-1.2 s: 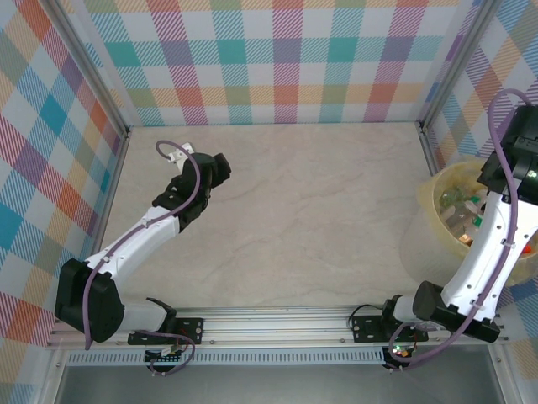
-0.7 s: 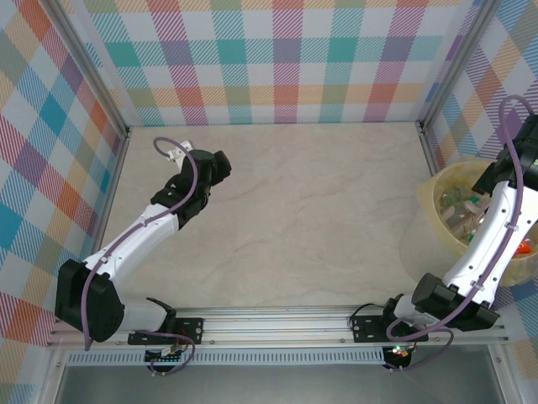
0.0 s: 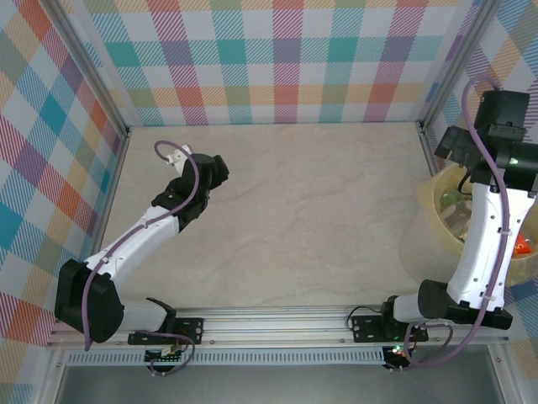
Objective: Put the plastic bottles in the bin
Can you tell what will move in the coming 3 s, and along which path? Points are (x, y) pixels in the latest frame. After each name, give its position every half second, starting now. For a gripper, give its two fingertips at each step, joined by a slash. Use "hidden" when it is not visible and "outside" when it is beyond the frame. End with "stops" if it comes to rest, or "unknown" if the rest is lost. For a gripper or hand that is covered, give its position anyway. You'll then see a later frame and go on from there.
robot's left gripper: (186, 178)/(213, 162) (164, 178)/(192, 161) (136, 202)/(163, 184) (151, 207)/(179, 197) (164, 207)/(193, 202) (164, 203)/(192, 197) (164, 203)/(192, 197)
robot's right gripper: (457, 146)/(501, 163) (371, 126)/(410, 127) (325, 155)/(354, 148) (327, 180)/(353, 174) (346, 192)/(371, 190) (351, 199)/(377, 198) (353, 194)/(379, 193)

